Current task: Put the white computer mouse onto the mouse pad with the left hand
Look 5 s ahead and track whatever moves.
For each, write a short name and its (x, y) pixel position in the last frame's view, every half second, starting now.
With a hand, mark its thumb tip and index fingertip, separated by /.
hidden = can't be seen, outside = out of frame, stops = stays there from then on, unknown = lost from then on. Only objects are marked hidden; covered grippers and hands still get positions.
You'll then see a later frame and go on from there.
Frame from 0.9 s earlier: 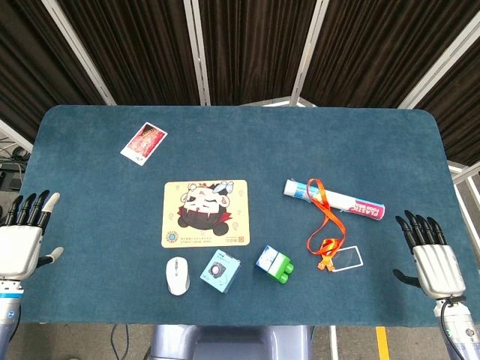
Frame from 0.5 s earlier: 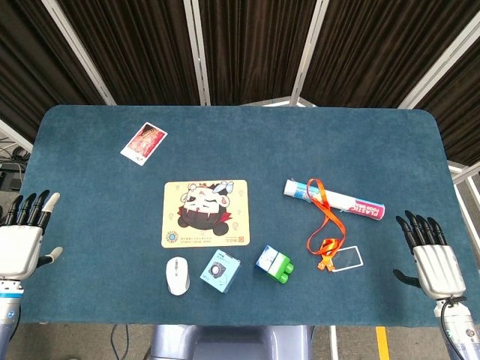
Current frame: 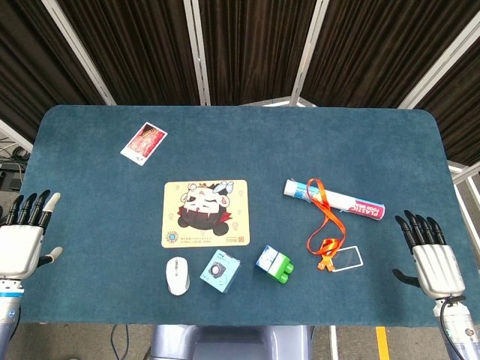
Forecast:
white computer mouse: (178, 276) (178, 276) (178, 276) (178, 276) (178, 276) (179, 275) (180, 272) (180, 250) (195, 225) (206, 214) (210, 211)
left robot hand: (61, 248)/(59, 194) (84, 245)/(101, 195) (130, 261)/(158, 237) (156, 267)/(178, 257) (169, 271)/(191, 262) (175, 275)/(198, 267) (175, 273)/(199, 264) (174, 253)/(197, 245) (189, 229)/(215, 223) (199, 218)/(224, 212) (202, 216)/(228, 210)

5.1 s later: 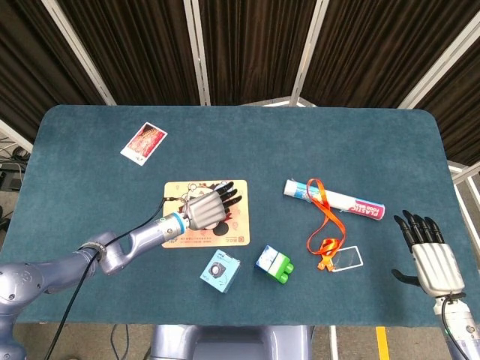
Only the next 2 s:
left robot hand: (203, 215)/(229, 210) (199, 217)/(224, 207) (181, 216)/(205, 194) (114, 226)/(136, 183) (67, 240)/(70, 191)

